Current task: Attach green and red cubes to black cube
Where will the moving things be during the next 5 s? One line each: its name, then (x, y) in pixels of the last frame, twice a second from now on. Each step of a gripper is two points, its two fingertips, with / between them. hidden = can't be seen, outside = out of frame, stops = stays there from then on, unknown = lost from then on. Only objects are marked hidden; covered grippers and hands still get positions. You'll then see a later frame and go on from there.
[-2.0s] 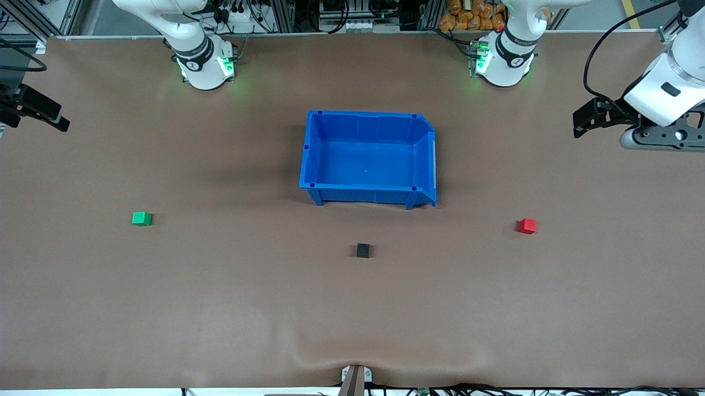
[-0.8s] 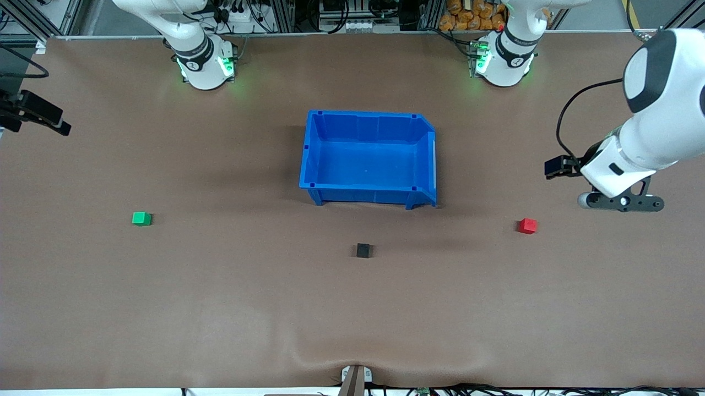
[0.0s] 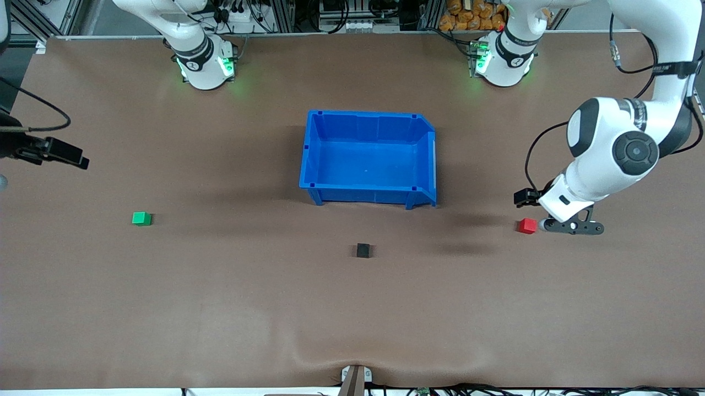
red cube: (528, 225) (528, 225) (528, 225) (528, 225) (528, 225) (524, 229) (518, 236) (498, 246) (457, 250) (412, 248) (386, 246)
robot's left gripper: (521, 208)/(556, 210) (517, 214)/(550, 218) (523, 219)/(554, 226) (517, 222)/(546, 229) (517, 227)/(546, 233) (521, 229)/(537, 233) (513, 241)/(526, 240) (501, 252)/(511, 246) (456, 257)/(461, 245) (409, 253)/(410, 241) (387, 249)/(387, 237)
robot's right gripper: (44, 161)/(86, 165) (58, 182)/(97, 186) (69, 190)/(106, 195) (69, 202)/(103, 210) (81, 209)/(112, 217) (99, 215)/(127, 223) (116, 216)/(143, 224) (120, 220)/(146, 224) (133, 219)/(150, 221) (136, 218)/(147, 220) (142, 216)/(152, 222)

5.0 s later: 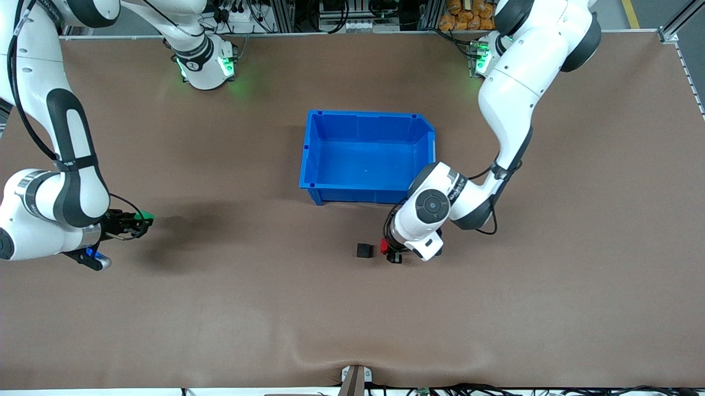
green cube: (144, 219) (168, 223) (198, 224) (223, 233) (253, 245) (287, 254) (320, 253) (340, 249) (348, 249) stops
robot's left gripper: (388, 250)/(388, 238) (386, 252)/(386, 240) (381, 254)/(381, 242) (378, 253)/(378, 241) (380, 264)/(380, 236) (415, 271)/(419, 239) (483, 268)/(495, 235) (524, 247)/(543, 219) (550, 222)/(576, 200) (568, 193)/(602, 176) (574, 154)/(617, 150)
robot's right gripper: (140, 216)/(151, 221) (165, 220)/(174, 228) (197, 218)/(204, 230) (223, 227)/(226, 240) (255, 239)/(254, 253) (285, 248)/(282, 262) (326, 248)/(323, 261) (343, 242)/(341, 255) (350, 243)/(348, 255) (352, 242)/(349, 261) (347, 244)/(342, 273)

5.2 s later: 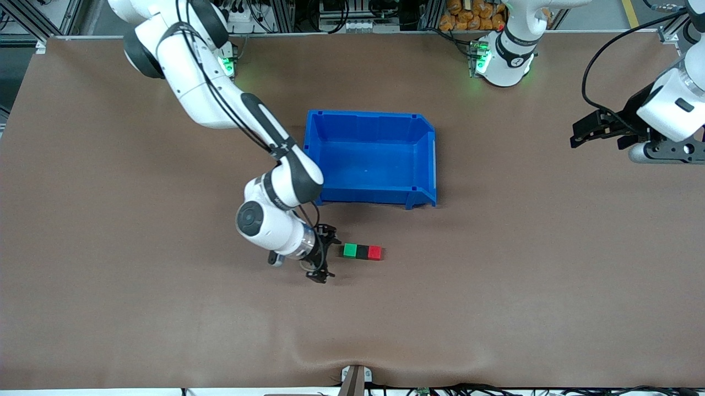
robot's left gripper: (576, 148)/(622, 149) (583, 141)/(631, 144) (583, 125)/(632, 129) stops
robot's right gripper: (338, 244)/(332, 274) (317, 246)/(310, 278) (274, 251)/(264, 286) (226, 239)/(222, 277) (177, 221)/(189, 255) (104, 201)/(130, 225) (45, 186)/(82, 196) (20, 152)/(61, 161) (20, 124)/(62, 132) (25, 120)/(67, 127) (25, 120)/(67, 126)

